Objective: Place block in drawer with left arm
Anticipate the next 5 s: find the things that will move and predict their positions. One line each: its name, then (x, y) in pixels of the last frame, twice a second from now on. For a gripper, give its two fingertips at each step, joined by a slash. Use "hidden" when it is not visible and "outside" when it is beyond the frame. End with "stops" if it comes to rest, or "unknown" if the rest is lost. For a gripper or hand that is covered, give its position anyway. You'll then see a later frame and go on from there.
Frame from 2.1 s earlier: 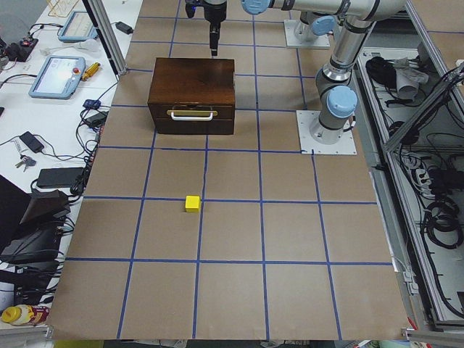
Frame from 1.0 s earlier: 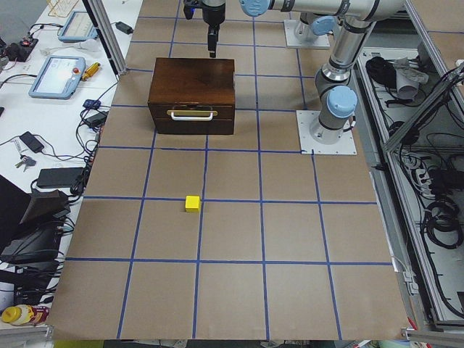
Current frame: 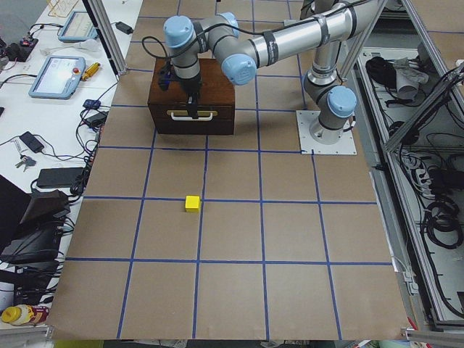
wooden drawer with white handle: (192, 113) (192, 113) (192, 113) (192, 113) (192, 113) (192, 113) (192, 118) (191, 124) (191, 128) stops
black robot gripper: (193, 119)/(195, 107) (190, 134)/(191, 123) (190, 142)/(191, 130) (191, 144)/(192, 133) (192, 146)/(192, 135) (191, 149)/(191, 138) (192, 159)/(192, 147) (194, 168)/(194, 156) (195, 175)/(195, 163) (198, 171)/(198, 159) (203, 162)/(203, 149)

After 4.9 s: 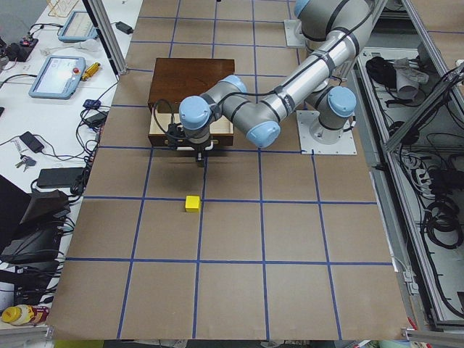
black robot gripper: (201, 167)/(201, 154) (213, 135)/(213, 121) (213, 105)/(213, 92) (210, 75)/(211, 64) (211, 64)/(211, 54) (211, 59)/(212, 49) (209, 66)/(211, 56) (205, 85)/(211, 72) (200, 116)/(212, 103) (194, 152)/(215, 141) (187, 182)/(213, 176)

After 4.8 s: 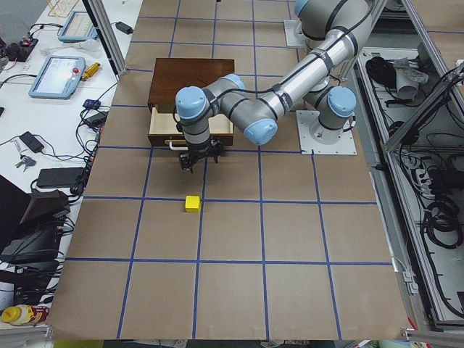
yellow block: (193, 204) (193, 204) (193, 204) (193, 204) (193, 196) (193, 174) (194, 154) (196, 138) (198, 124) stops
black robot gripper: (191, 173)/(216, 162) (183, 192)/(209, 189) (182, 200)/(208, 199) (183, 205)/(205, 205) (184, 198)/(202, 198) (185, 174)/(202, 173) (186, 154)/(203, 152) (188, 138)/(204, 136) (190, 122)/(207, 120) (193, 108)/(214, 102) (196, 92)/(220, 83)

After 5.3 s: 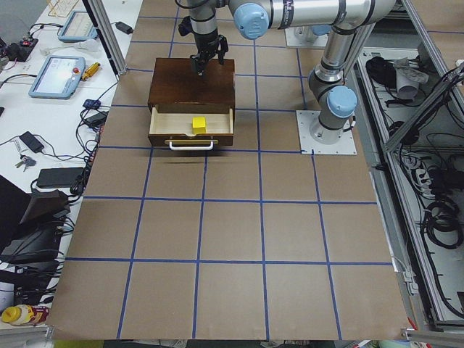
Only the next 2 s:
black robot gripper: (201, 77)/(222, 65) (204, 64)/(216, 54) (206, 58)/(212, 49) stops

